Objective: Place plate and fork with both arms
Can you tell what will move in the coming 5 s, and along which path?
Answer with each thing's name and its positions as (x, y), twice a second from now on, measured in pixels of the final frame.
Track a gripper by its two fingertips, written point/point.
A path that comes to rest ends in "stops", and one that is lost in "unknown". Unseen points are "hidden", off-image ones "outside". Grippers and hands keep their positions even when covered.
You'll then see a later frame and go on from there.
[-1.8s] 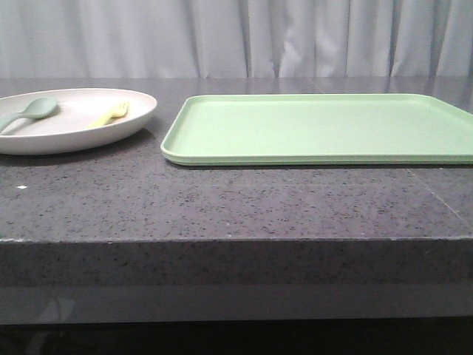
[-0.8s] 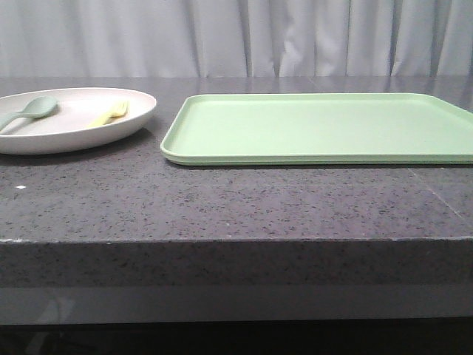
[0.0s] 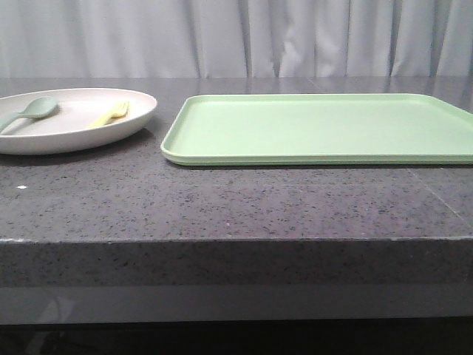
pale pink plate: (71, 121) (71, 121) (71, 121) (71, 121) (71, 121) (71, 121) (71, 121) (71, 121) (73, 120) (92, 90) (193, 30)
yellow fork: (109, 115) (109, 115) (109, 115) (109, 115) (109, 115) (109, 115) (109, 115) (109, 115) (111, 114) (133, 88) (237, 27)
grey-green spoon: (28, 113) (28, 113) (28, 113) (28, 113) (28, 113) (28, 113) (28, 113) (29, 113) (30, 112) (46, 81) (153, 19)
robot's left gripper: outside outside outside outside outside outside outside outside outside outside (99, 30)/(102, 28)

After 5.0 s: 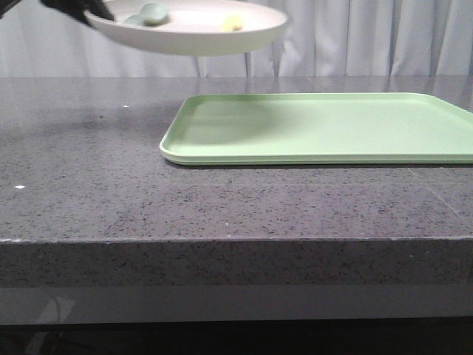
pale pink plate: (186, 27) (304, 80) (322, 98) (340, 115) stops
yellow fork: (231, 24) (331, 82) (349, 97) (366, 113) stops
grey-green spoon: (147, 16) (250, 68) (267, 87) (283, 107) stops
robot's left gripper: (92, 33)/(94, 31) (207, 77)/(210, 75) (253, 110)/(255, 108) (252, 128)/(263, 122) (203, 69)/(226, 64) outside outside outside outside stops
robot's right gripper: outside outside outside outside outside outside outside outside (466, 7)/outside (389, 54)/(428, 53) (356, 99)/(390, 98)

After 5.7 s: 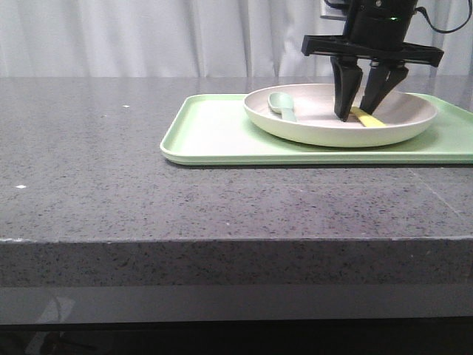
yellow fork: (365, 116) (383, 82) (402, 51) (462, 97) (457, 120) stops
robot's right gripper: (357, 114)/(382, 115) (359, 113)/(371, 114) (402, 43)/(415, 44) outside outside outside outside outside outside outside outside

